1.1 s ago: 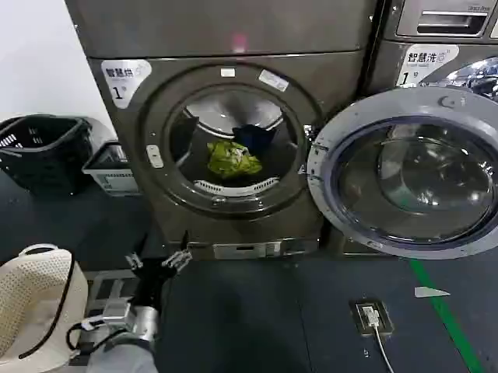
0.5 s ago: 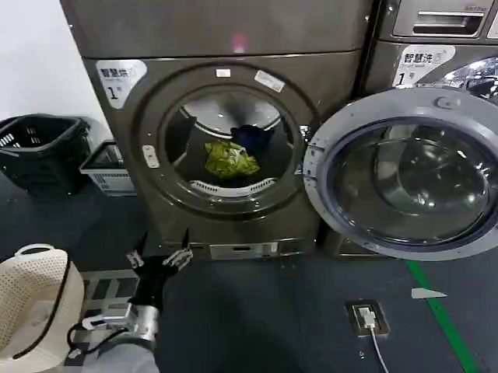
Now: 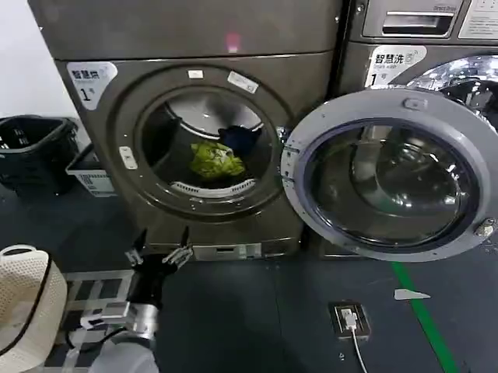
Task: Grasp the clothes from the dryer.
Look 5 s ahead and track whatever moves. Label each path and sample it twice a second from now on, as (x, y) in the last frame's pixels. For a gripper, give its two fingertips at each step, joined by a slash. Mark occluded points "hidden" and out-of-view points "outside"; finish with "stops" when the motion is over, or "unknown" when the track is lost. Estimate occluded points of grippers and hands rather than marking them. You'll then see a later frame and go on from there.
yellow-green garment: (216, 160) (210, 161) (205, 164) (205, 171) (205, 181) (205, 193) (205, 205) (205, 218) stops
black two-finger gripper: (146, 228)/(187, 226) (144, 226)/(185, 224) (143, 223)/(185, 221) (144, 220)/(185, 219) (144, 219)/(184, 219) (144, 219)/(184, 219) (144, 219)/(184, 218) (144, 219)/(184, 218) (160, 194)/(194, 193) (174, 181)/(203, 182) (176, 197)/(205, 195)

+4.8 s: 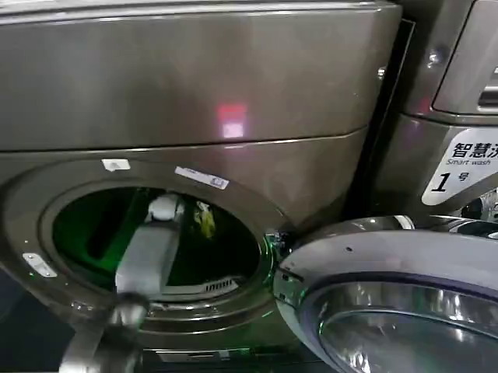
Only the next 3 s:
yellow-green garment: (205, 221) (205, 221) (209, 221) (209, 223) (209, 224) (202, 214) (196, 213)
black two-finger gripper: (176, 186)/(204, 186) (177, 214)/(206, 207) (185, 235)/(211, 222) (185, 235)/(207, 225) (192, 228)/(198, 225) (189, 208)/(196, 206) (184, 195)/(190, 194)

